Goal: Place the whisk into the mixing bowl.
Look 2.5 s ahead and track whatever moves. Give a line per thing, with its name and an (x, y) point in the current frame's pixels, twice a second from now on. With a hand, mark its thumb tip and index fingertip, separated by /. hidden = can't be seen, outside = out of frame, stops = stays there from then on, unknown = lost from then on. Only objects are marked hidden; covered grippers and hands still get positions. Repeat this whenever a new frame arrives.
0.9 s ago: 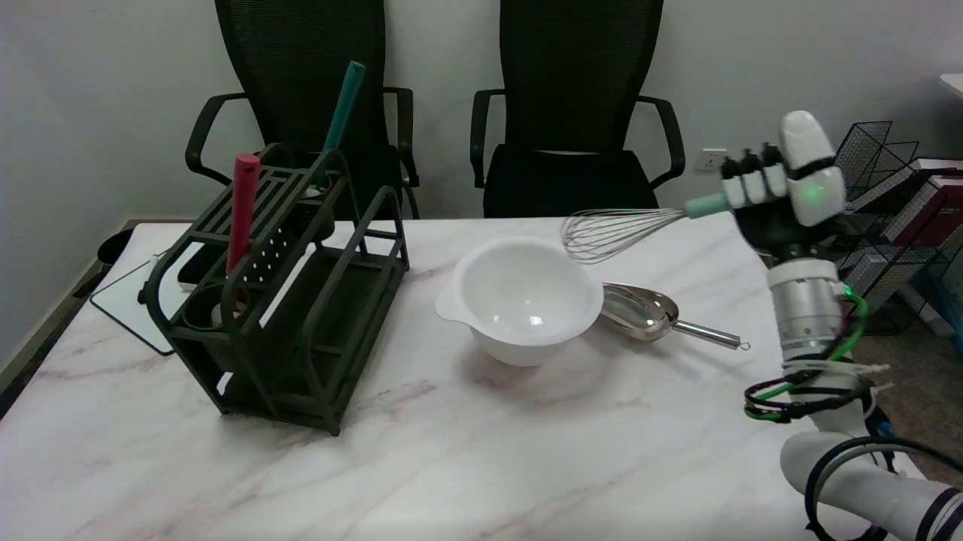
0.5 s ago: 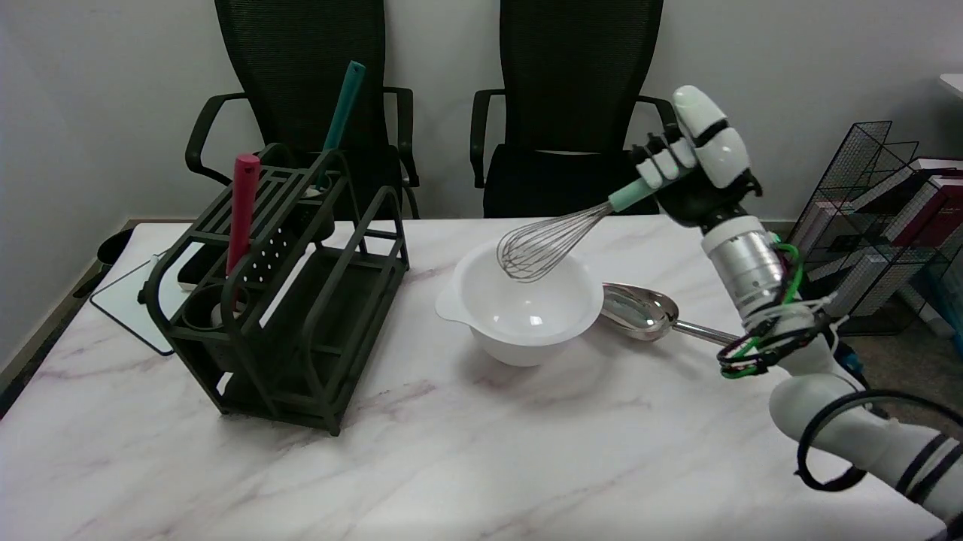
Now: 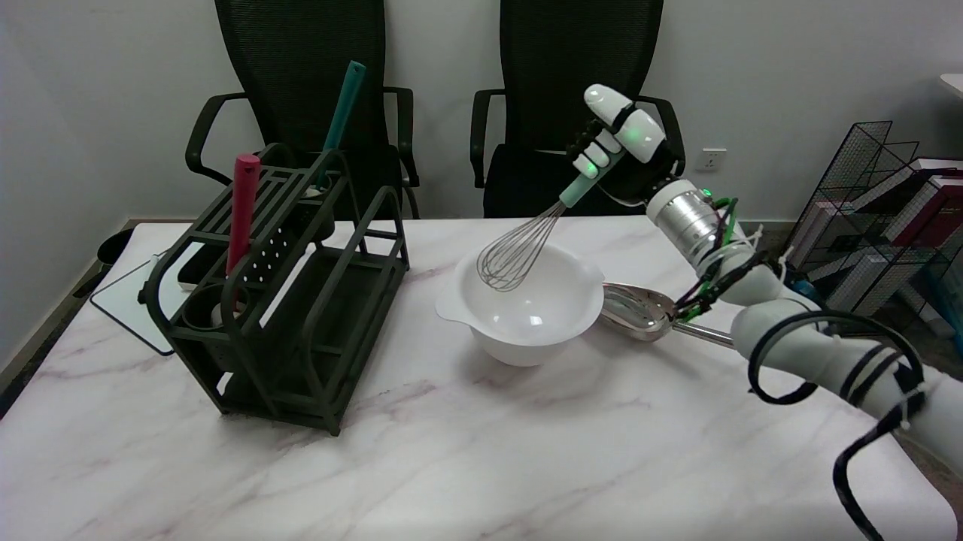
wire whisk with mint green handle: (546, 224) (561, 233) (562, 245) (560, 256) (553, 266) (555, 274)
right robot hand: (590, 93)/(614, 149) (579, 117)/(608, 161) (574, 130)/(603, 171) (570, 142)/(587, 176) (579, 148)/(566, 159) (614, 141)/(584, 142)

